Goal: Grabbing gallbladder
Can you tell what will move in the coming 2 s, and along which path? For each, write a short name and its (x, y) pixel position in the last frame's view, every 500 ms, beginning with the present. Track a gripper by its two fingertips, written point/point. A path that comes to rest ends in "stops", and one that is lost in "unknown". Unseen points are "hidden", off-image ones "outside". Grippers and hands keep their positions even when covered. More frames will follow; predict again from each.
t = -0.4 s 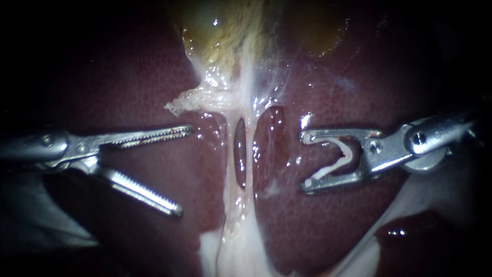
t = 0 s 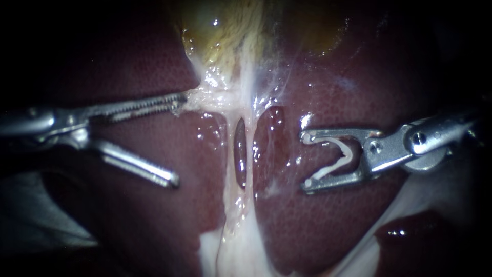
left gripper: (187, 99)/(178, 182) (190, 72)/(188, 142) (195, 99)/(199, 144) (201, 105)/(203, 126) (204, 109)/(205, 115)

